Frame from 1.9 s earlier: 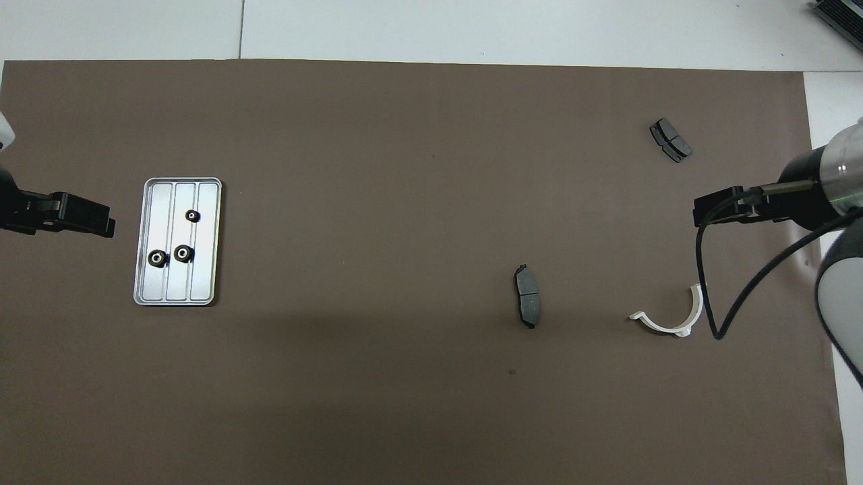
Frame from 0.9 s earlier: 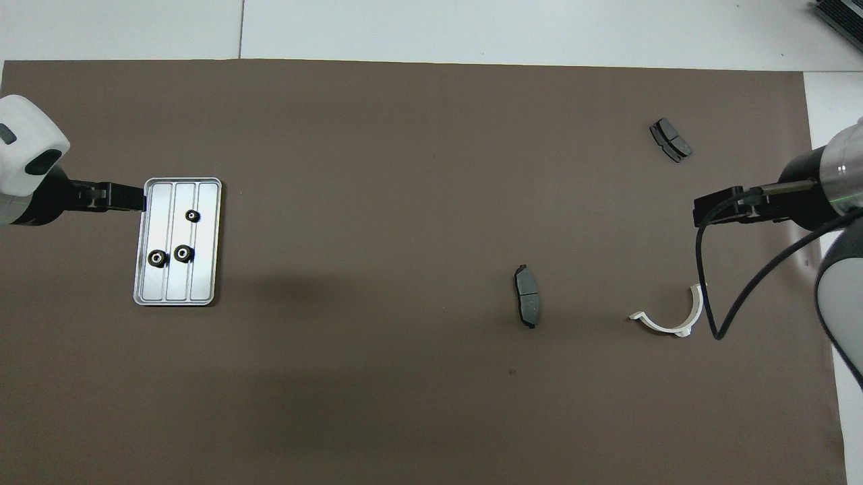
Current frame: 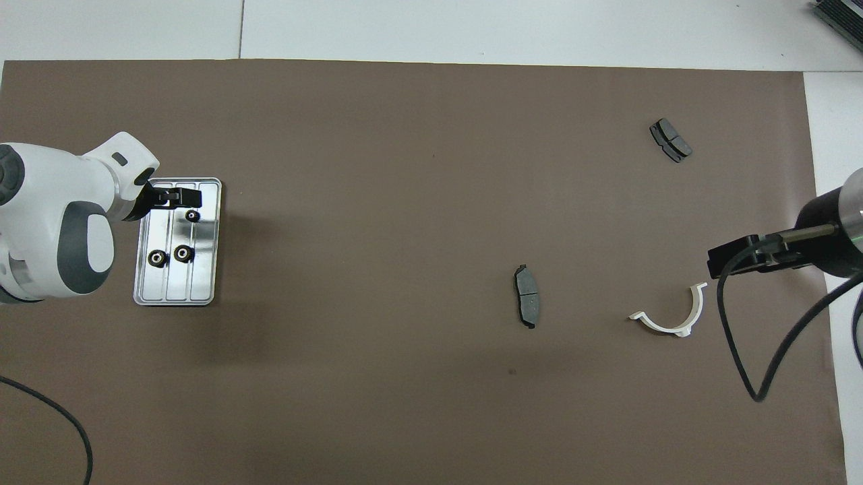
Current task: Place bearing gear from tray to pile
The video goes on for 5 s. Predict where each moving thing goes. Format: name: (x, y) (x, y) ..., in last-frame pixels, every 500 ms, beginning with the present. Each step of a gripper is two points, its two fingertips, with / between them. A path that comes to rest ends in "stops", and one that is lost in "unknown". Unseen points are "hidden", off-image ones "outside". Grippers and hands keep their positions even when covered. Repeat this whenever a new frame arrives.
small black bearing gear: (193, 216) (193, 216) (193, 216) (193, 216) (201, 204) (290, 188) (391, 210) hidden hidden hidden (427, 230)
robot's left gripper: (194, 200)/(145, 202) (196, 203)/(168, 204) (198, 212)/(177, 213) (194, 212)/(182, 212) (185, 205)/(173, 206) (285, 190)/(273, 194) (402, 215)/(390, 220) (425, 214)/(414, 220) (441, 209)/(417, 223) (407, 188)/(366, 215) (274, 172)/(230, 205)
robot's right gripper: (792, 259)/(715, 268) (801, 277)/(723, 287) (803, 280)/(725, 291) (799, 268)/(722, 278) (783, 240)/(709, 251) (772, 227)/(698, 234) (772, 227)/(699, 235) (772, 227)/(699, 235) (774, 239)/(701, 247) (775, 241)/(701, 249) (735, 237)/(667, 245)

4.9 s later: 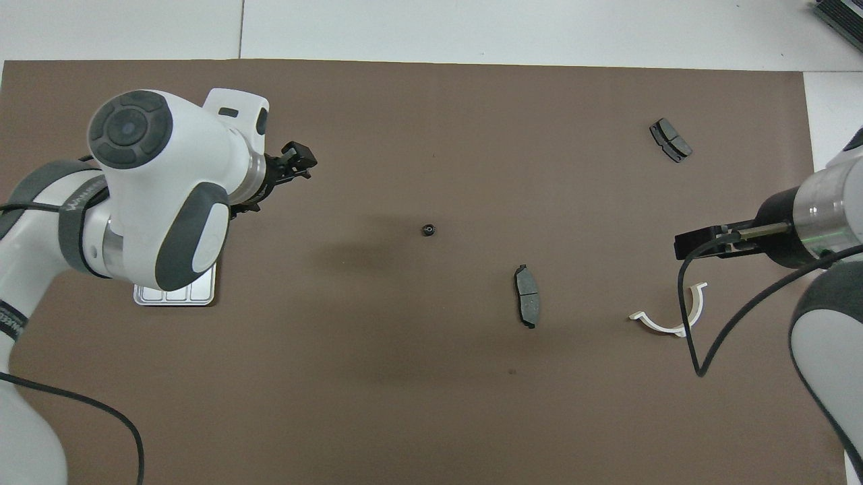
black bearing gear: hidden (183, 253) (183, 253) (183, 253) (183, 253) (183, 253) (182, 251) (173, 226) (216, 205) hidden hidden
robot's left gripper: (299, 171)/(254, 202) (201, 211)/(159, 244) (185, 241)/(150, 274) (190, 238)/(164, 264) (188, 241)/(172, 259) (188, 242)/(173, 258) (187, 244)/(175, 257) (176, 216)/(160, 228) (237, 200)/(217, 209) (353, 207)/(335, 215) (439, 207)/(425, 218)
robot's right gripper: (750, 242)/(681, 250) (646, 217)/(589, 225) (543, 209)/(494, 213) (465, 218)/(418, 223) (463, 215)/(417, 219) (458, 221)/(424, 225) (449, 228)/(420, 232) (439, 229)/(425, 231) (458, 217)/(447, 218) (561, 176)/(549, 179) (647, 173)/(635, 176)

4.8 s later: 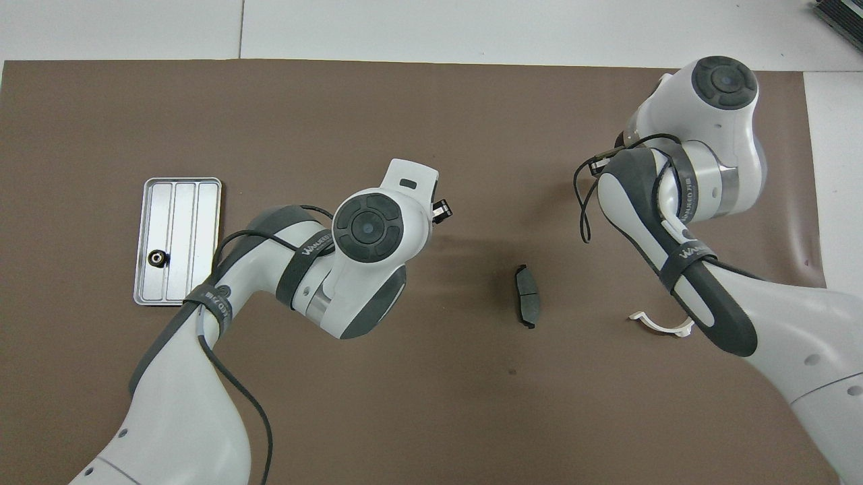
robot's left gripper: (423, 220)/(406, 229) (442, 201)/(428, 212) (444, 200)/(426, 217) (385, 173)/(346, 208) (248, 173)/(201, 203) (174, 213)/(127, 239) (166, 234)/(124, 263) (166, 237)/(136, 266) (165, 245)/(145, 266) (161, 249)/(149, 262) (172, 227)/(158, 239)
robot's right gripper: (614, 169)/(602, 173) (670, 180)/(658, 183) (677, 177)/(658, 181) (645, 171)/(612, 177) (526, 189)/(491, 193) (457, 208)/(422, 212) (456, 209)/(423, 213) (456, 213)/(426, 217) (455, 217)/(429, 220) (452, 216)/(435, 218) (489, 195)/(473, 197)

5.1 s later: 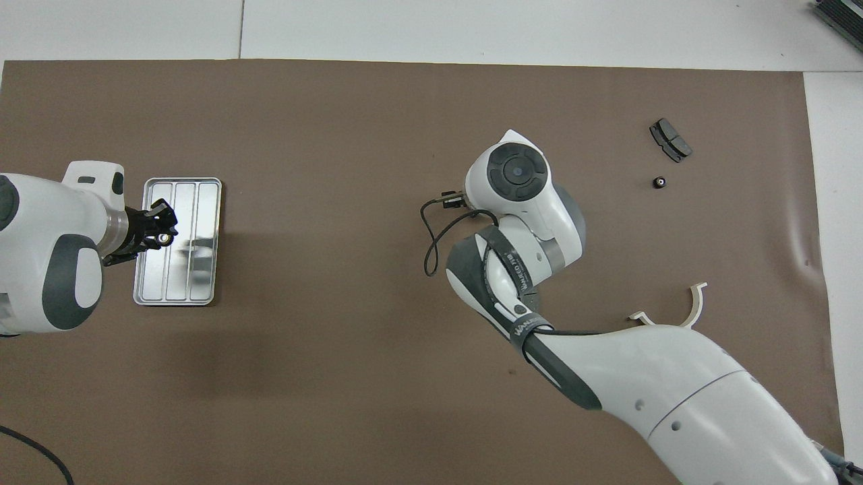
black bearing gear: (164, 238) (271, 222) hidden hidden (434, 228) (434, 228) (434, 228) (434, 228) (434, 228) (434, 228) hidden
robot's left gripper: (187, 219)/(171, 230) (310, 216)/(292, 224) (436, 224)/(420, 232) (448, 212)/(418, 228) (424, 190)/(382, 216) (308, 179)/(255, 194) (198, 196)/(140, 195) (150, 209)/(85, 203) (112, 217)/(37, 215) (114, 222)/(38, 224) (121, 224)/(45, 225)
robot's right gripper: (516, 184)/(500, 187) (616, 160)/(599, 164) (642, 160)/(626, 163) (641, 155)/(624, 158) (630, 185)/(613, 186) (610, 204)/(593, 204) (606, 210)/(582, 208) (611, 202)/(565, 199) (527, 197)/(479, 197) (466, 222)/(419, 225) (464, 222)/(418, 228)

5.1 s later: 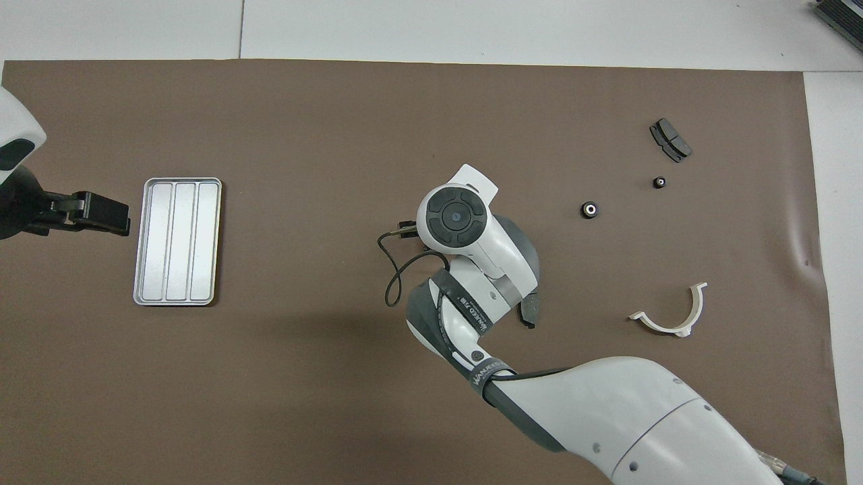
robot's left gripper: (121, 226)/(45, 226) (109, 226)/(31, 228) stops
robot's right gripper: (463, 222)/(418, 229) (457, 224)/(422, 229) (449, 226)/(429, 229) (451, 224)/(434, 226) (509, 185)/(492, 188) (581, 157)/(565, 161) (616, 140)/(599, 145) (620, 137)/(600, 142) (648, 131)/(622, 138) (700, 147)/(668, 155) (785, 181)/(730, 186)

